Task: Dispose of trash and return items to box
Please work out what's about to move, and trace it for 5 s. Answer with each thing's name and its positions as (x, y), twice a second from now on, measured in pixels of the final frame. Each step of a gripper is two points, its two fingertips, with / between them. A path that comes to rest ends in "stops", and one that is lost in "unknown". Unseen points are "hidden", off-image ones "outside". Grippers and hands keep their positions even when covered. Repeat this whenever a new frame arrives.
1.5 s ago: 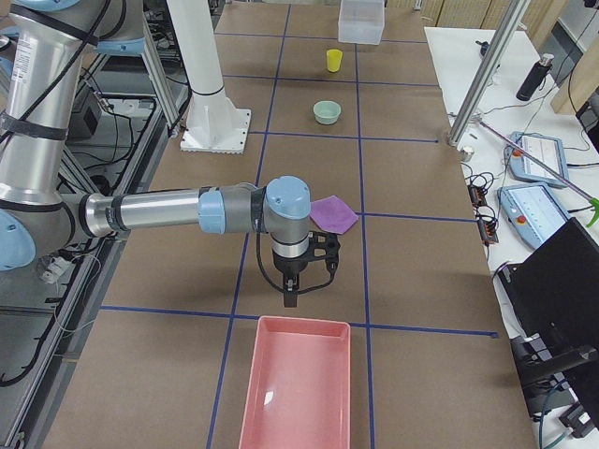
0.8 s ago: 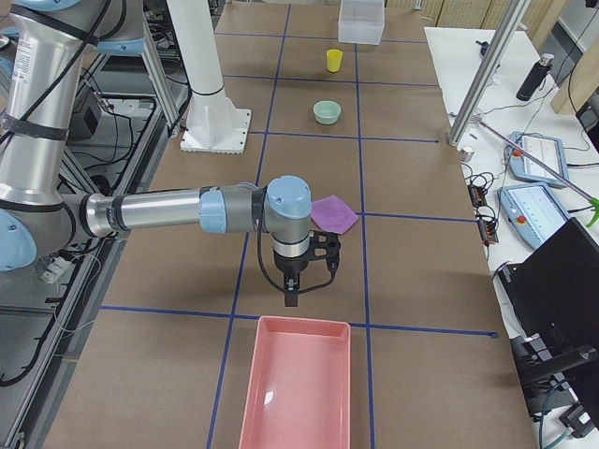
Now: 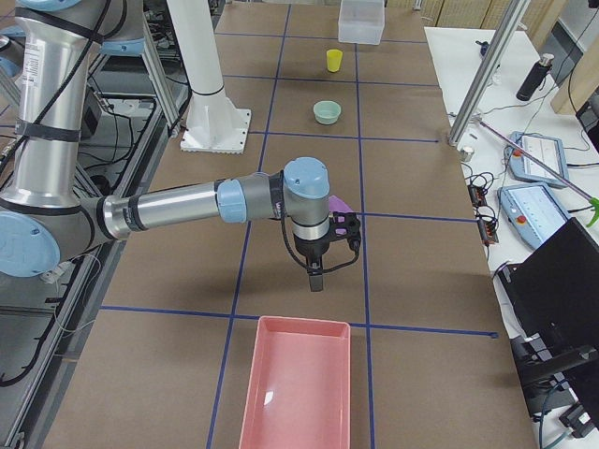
yellow cup: (334, 60) (334, 60) (334, 60) (334, 60) (335, 60) (335, 61) (344, 41) (353, 22) (359, 9) (358, 15) (358, 22)
left gripper: (316, 291)/(316, 287) (321, 276)/(321, 273) (326, 262)/(326, 258) (328, 255)/(328, 251) stops
right gripper: outside outside (337, 35)/(337, 32) (337, 39)/(337, 36) (336, 47)/(336, 44) (336, 55)/(336, 52) (345, 36)/(345, 33) (354, 17)/(354, 15) (360, 4)/(360, 2) (359, 11)/(359, 8) (358, 18)/(358, 15)

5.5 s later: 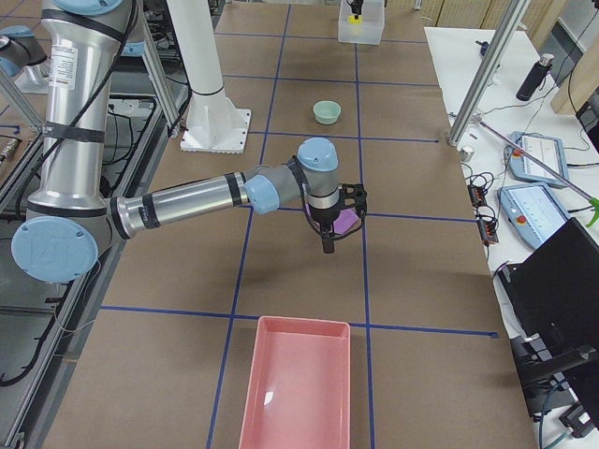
light green bowl: (327, 112) (327, 112) (327, 112) (327, 112) (327, 112) (327, 111) (329, 104) (341, 76) (360, 33) (367, 13) (368, 3)
right gripper: (357, 21)/(357, 18) (362, 10)/(361, 8) (355, 21)/(355, 19) (344, 51)/(344, 48) (332, 85)/(332, 81) (325, 108)/(325, 104) (327, 101)/(327, 98) (341, 72)/(340, 70) (360, 30)/(360, 28) outside outside

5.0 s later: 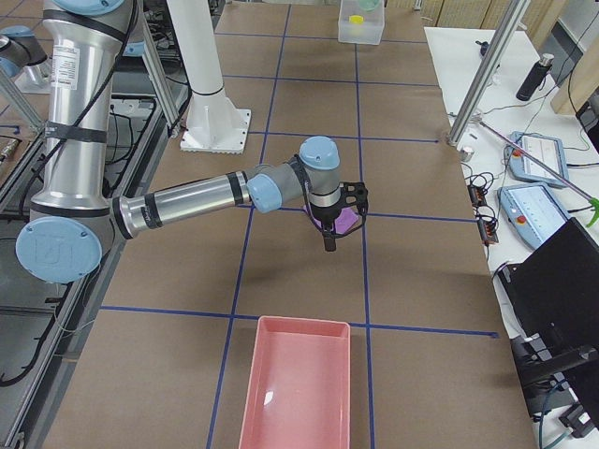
light green bowl: (368, 3) (367, 7) (366, 12) (365, 17) stops
left gripper: (330, 251)/(330, 247) (331, 250)/(331, 246) (332, 249)/(332, 245) (332, 248)/(332, 244) (333, 243)/(333, 240) (335, 226)/(334, 222) (339, 204)/(335, 199) (337, 202)/(332, 197) (336, 200)/(329, 195) stops

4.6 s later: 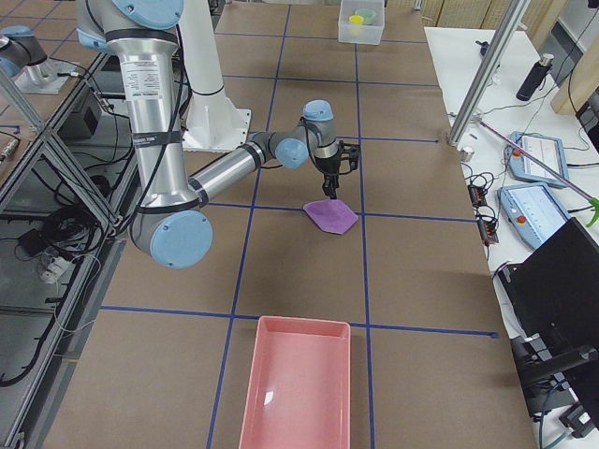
purple cloth: (331, 215) (331, 215) (333, 218) (339, 228) (345, 237) (345, 257) (329, 302) (314, 347) (306, 369) stops
left gripper: (333, 199)/(328, 195) (332, 201)/(326, 197) (333, 206)/(328, 201) (340, 214)/(337, 210) (346, 222)/(346, 218) (347, 241)/(348, 238) (333, 290)/(334, 287) (319, 340)/(320, 336) (309, 356)/(309, 352) (302, 339)/(302, 335) (295, 323)/(295, 319)

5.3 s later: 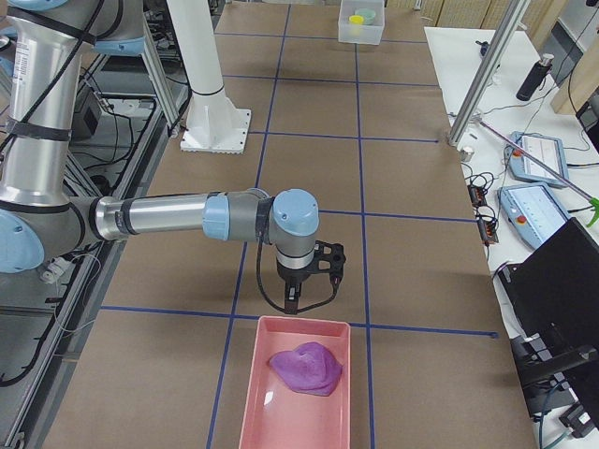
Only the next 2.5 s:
left gripper: (291, 314)/(291, 310) (293, 313)/(293, 309) (295, 310)/(295, 305) (297, 306)/(297, 301) (298, 302)/(298, 297) (299, 299)/(299, 294)

